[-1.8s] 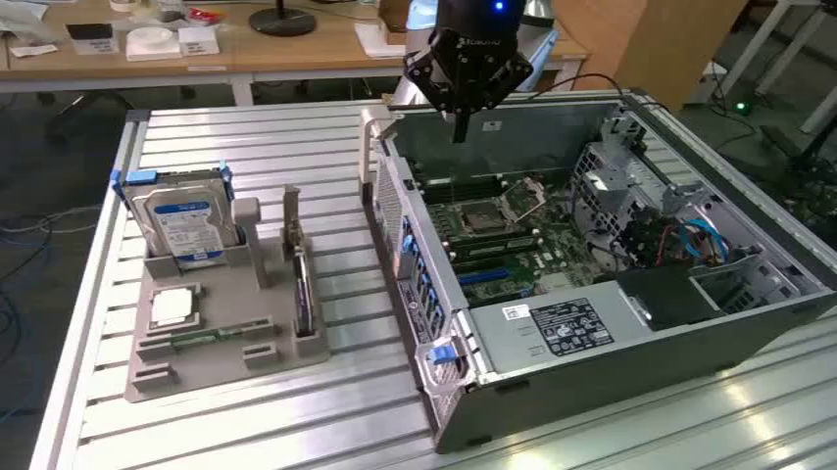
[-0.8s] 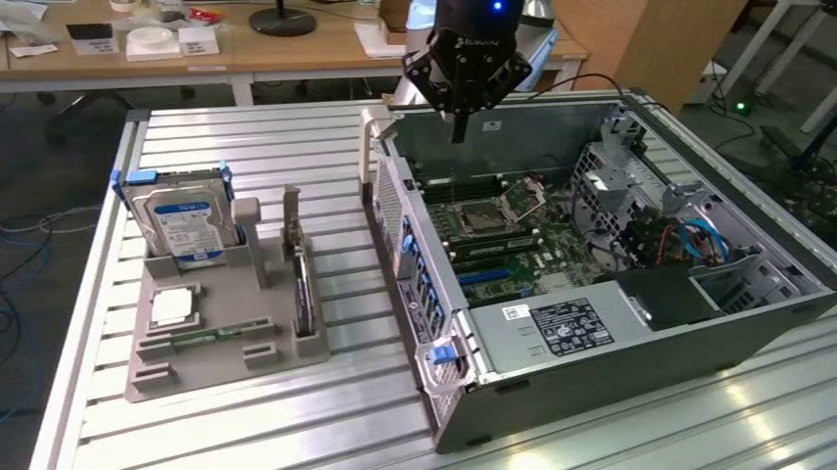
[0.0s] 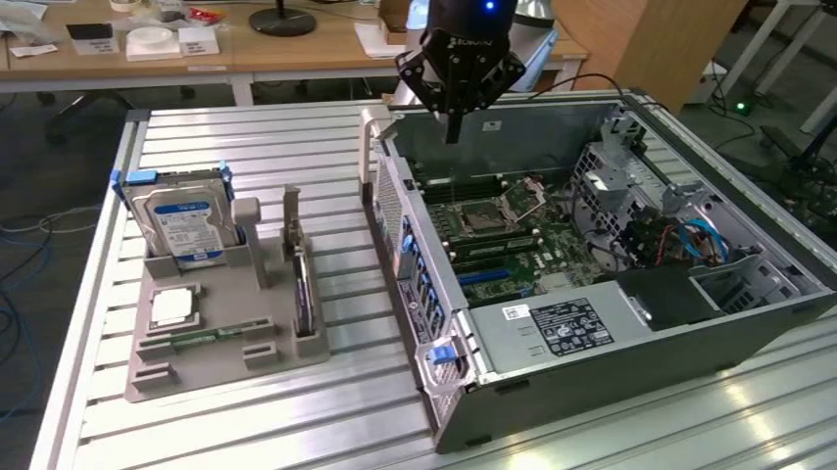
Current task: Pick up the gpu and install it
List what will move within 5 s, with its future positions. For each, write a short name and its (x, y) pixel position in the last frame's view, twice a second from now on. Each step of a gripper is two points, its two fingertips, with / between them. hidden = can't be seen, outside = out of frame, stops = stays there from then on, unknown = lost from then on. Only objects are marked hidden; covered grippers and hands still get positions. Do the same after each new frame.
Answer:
gripper: (448, 141)/(448, 141) (444, 142)/(443, 142) (440, 142)/(439, 142) (436, 142)/(436, 142) (434, 143)/(433, 143) (429, 143)/(429, 143) (425, 143)/(424, 143) (420, 144)/(420, 144) (415, 144)/(415, 144) (411, 145)/(410, 145) (406, 145)/(406, 145)

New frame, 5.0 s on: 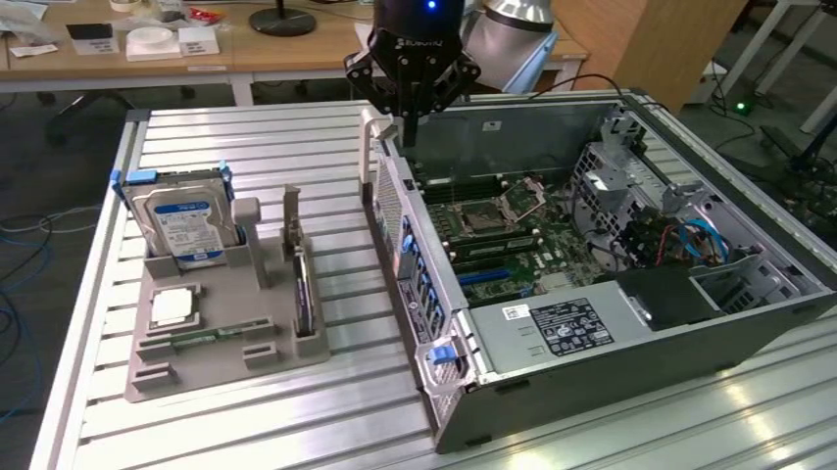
gripper: (406, 145)/(406, 145) (402, 145)/(401, 145) (397, 146)/(396, 146) (393, 146)/(392, 146) (387, 147)/(387, 147) (382, 147)/(382, 147) (377, 148)/(376, 148) (370, 148)/(370, 148) (363, 149)/(362, 149) (351, 150)/(350, 151) (336, 152)/(336, 152)

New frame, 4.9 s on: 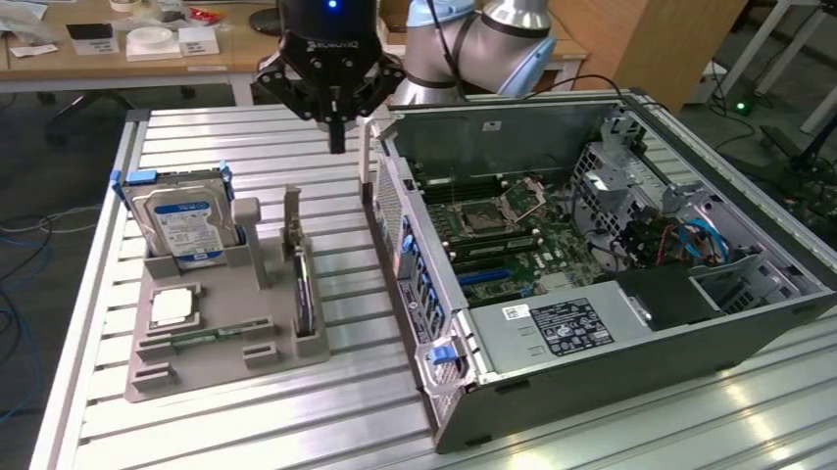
gripper: (339, 152)/(338, 152) (325, 154)/(324, 154) (312, 156)/(312, 156) (304, 160)/(303, 160) (297, 164)/(296, 165) (289, 169)/(288, 169) (286, 170)/(285, 170) (286, 170)/(285, 170) (286, 170)/(285, 170) (289, 170)/(282, 170) (299, 169)/(272, 171)

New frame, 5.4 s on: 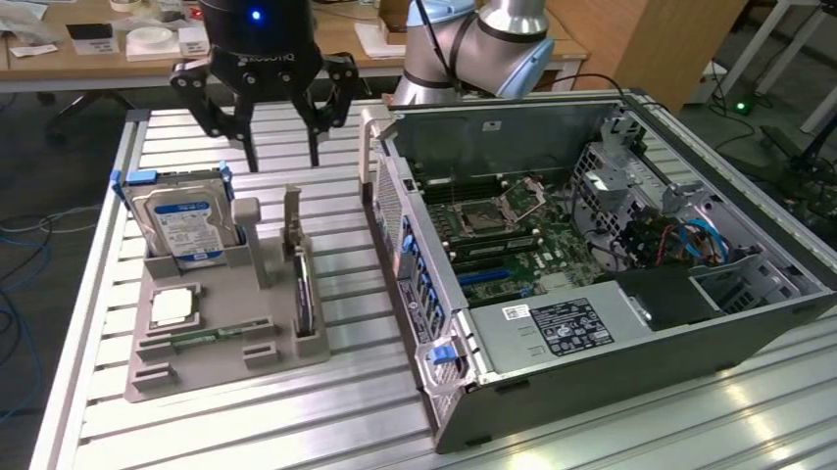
gripper: (307, 167)/(262, 171) (314, 167)/(255, 171) (314, 173)/(256, 178) (314, 175)/(256, 180) (314, 176)/(256, 181) (314, 177)/(256, 182) (314, 179)/(257, 184) (314, 185)/(258, 190) (314, 189)/(258, 194) (314, 192)/(258, 197) (313, 196)/(258, 202)

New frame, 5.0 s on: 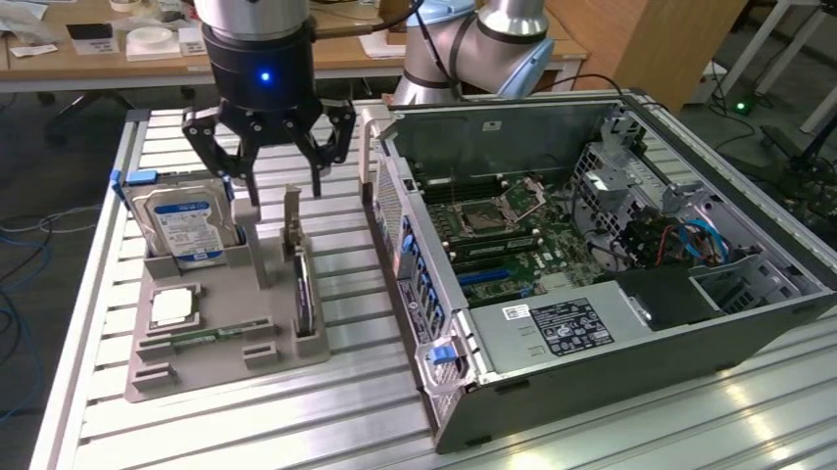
gripper: (313, 196)/(258, 202) (314, 202)/(259, 209) (314, 207)/(260, 214) (316, 215)/(262, 223) (316, 221)/(263, 230) (317, 230)/(264, 239) (320, 235)/(262, 246) (321, 241)/(263, 252) (321, 246)/(264, 257) (322, 251)/(266, 262) (322, 256)/(267, 267)

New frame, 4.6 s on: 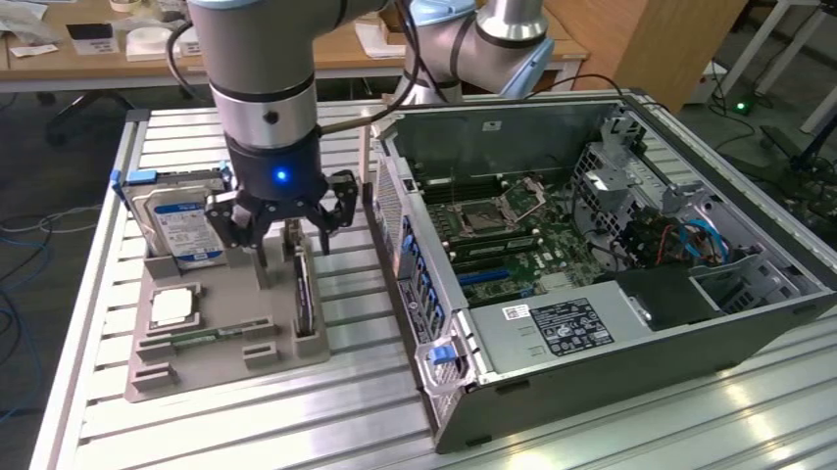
gripper: (322, 252)/(266, 263) (322, 257)/(267, 268) (322, 261)/(268, 272) (323, 265)/(269, 275) (323, 269)/(270, 279) (324, 274)/(271, 284) (324, 279)/(272, 287) (324, 279)/(272, 288) (324, 279)/(272, 288) (320, 282)/(279, 289) (317, 284)/(282, 290)

